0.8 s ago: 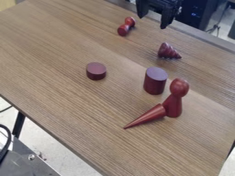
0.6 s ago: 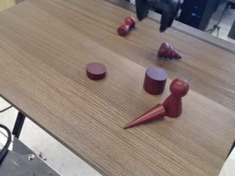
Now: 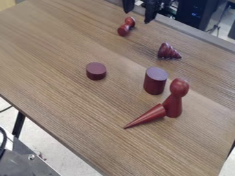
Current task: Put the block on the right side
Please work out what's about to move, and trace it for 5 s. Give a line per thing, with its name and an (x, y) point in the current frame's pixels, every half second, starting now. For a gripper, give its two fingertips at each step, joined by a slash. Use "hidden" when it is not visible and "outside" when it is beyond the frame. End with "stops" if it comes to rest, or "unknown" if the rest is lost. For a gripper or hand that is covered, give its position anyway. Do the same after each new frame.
red hourglass-shaped wooden block: (126, 26) (126, 26) (127, 27) (129, 27) (129, 28) (129, 27) (128, 20) (128, 13) (146, 22) (165, 32) (170, 36)
black robot gripper: (127, 12)/(148, 22) (129, 12)/(147, 21) (126, 13)/(144, 21) (121, 19)/(140, 25) (119, 26)/(137, 31) (118, 30)/(135, 35) (119, 24)/(134, 28) (121, 18)/(133, 22) (138, 26)/(150, 31) (156, 36)/(167, 42) (160, 40)/(172, 47)

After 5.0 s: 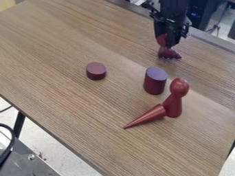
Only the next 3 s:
red hourglass-shaped wooden block: (170, 36) (187, 50) (199, 57) (191, 61) (183, 65) (180, 67) (180, 67)
black robot gripper: (160, 40)/(172, 47) (177, 53)/(187, 60) (188, 60)/(198, 68) (181, 64)/(190, 72) (174, 68)/(183, 76) (165, 56)/(179, 66) (156, 33)/(178, 47)

